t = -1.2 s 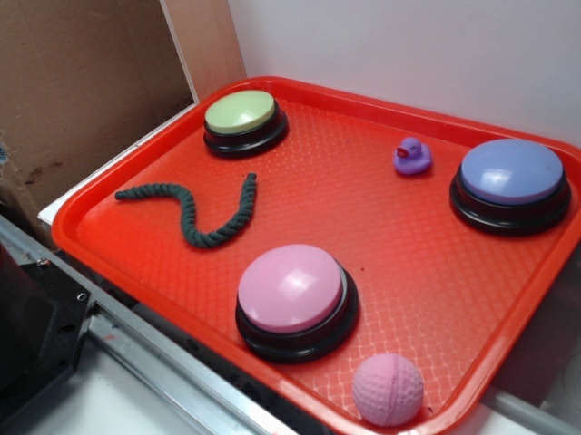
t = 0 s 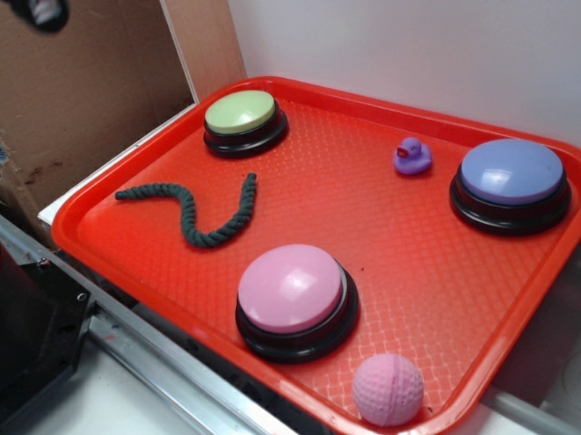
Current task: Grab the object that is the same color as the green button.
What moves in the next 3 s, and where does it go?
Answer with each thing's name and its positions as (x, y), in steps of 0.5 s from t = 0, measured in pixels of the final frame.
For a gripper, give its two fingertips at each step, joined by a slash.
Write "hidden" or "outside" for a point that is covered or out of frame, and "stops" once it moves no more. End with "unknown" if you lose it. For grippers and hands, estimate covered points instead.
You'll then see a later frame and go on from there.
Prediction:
dark green rope: (189, 213) (189, 213) (189, 213) (189, 213) (189, 214) (192, 212) (190, 180)
robot's right gripper: (20, 3)/(54, 25) (79, 59)/(66, 95) (148, 139)/(131, 178) (151, 178)/(141, 219) (149, 191)/(143, 218) (149, 199)/(146, 214) (123, 145)/(129, 155)

